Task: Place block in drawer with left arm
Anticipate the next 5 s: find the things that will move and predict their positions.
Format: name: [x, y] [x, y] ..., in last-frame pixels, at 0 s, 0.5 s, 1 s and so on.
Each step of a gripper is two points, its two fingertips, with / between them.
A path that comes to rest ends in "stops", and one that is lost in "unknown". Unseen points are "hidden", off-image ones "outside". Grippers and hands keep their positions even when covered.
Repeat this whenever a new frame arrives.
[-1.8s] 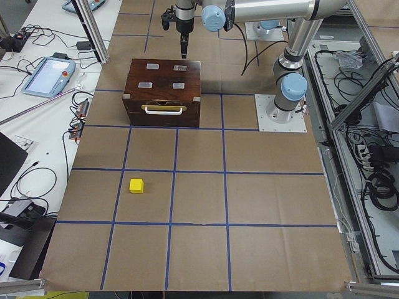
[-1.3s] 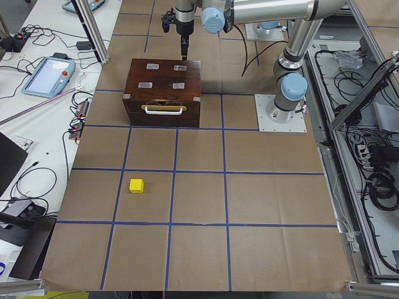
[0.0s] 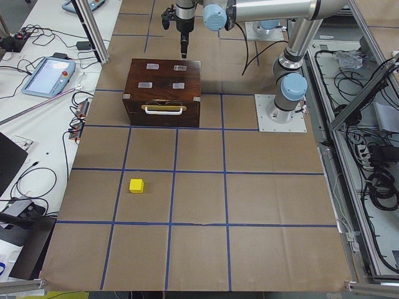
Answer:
wooden drawer with white handle: [163, 98] [163, 98] [163, 98] [163, 98] [163, 98] [163, 98] [163, 98] [163, 100] [163, 101] [163, 103] [162, 109]
robot's left gripper: [184, 58]/[185, 46] [179, 69]/[181, 56] [174, 104]/[175, 88] [165, 123]/[168, 106] [163, 128]/[164, 110] [161, 129]/[162, 111] [160, 127]/[161, 109] [160, 129]/[161, 111] [162, 133]/[163, 116] [163, 140]/[164, 122] [165, 146]/[166, 128]

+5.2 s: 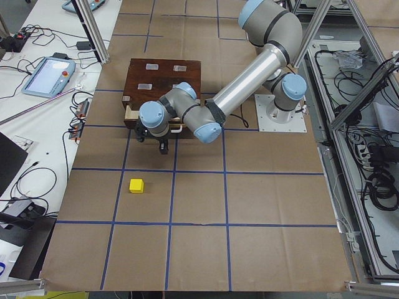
wooden drawer with white handle: [161, 111] [161, 115] [161, 118] [161, 121] [161, 122] stops
robot's left gripper: [166, 149]/[166, 131] [167, 155]/[167, 136] [167, 160]/[168, 141] [167, 164]/[168, 145] [161, 168]/[162, 148] [148, 181]/[150, 161] [134, 191]/[137, 172] [128, 194]/[132, 176] [133, 196]/[136, 178] [135, 196]/[138, 179] [135, 193]/[137, 183]

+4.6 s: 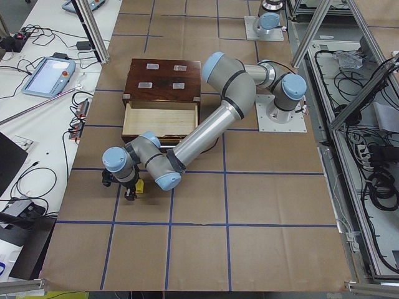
yellow block: [137, 186] [136, 181] [137, 173] [157, 137] [169, 122] stops
robot's left gripper: [135, 196]/[138, 180] [134, 192]/[136, 181] [142, 166]/[144, 155] [163, 130]/[165, 120] [171, 126]/[172, 117] [170, 128]/[172, 119] [168, 130]/[170, 120] [168, 130]/[169, 120] [166, 130]/[169, 115] [166, 122]/[169, 106] [173, 88]/[176, 74]

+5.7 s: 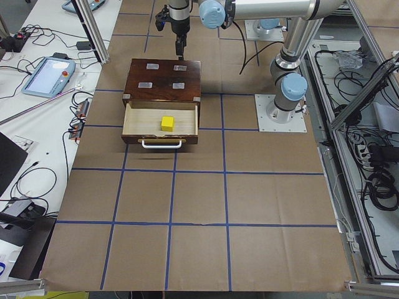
robot's left gripper: [182, 60]/[184, 48] [182, 55]/[186, 43] [183, 54]/[187, 42] [186, 53]/[190, 41] [189, 54]/[193, 42] [189, 55]/[193, 42] [188, 56]/[192, 44] [187, 58]/[191, 46] stops

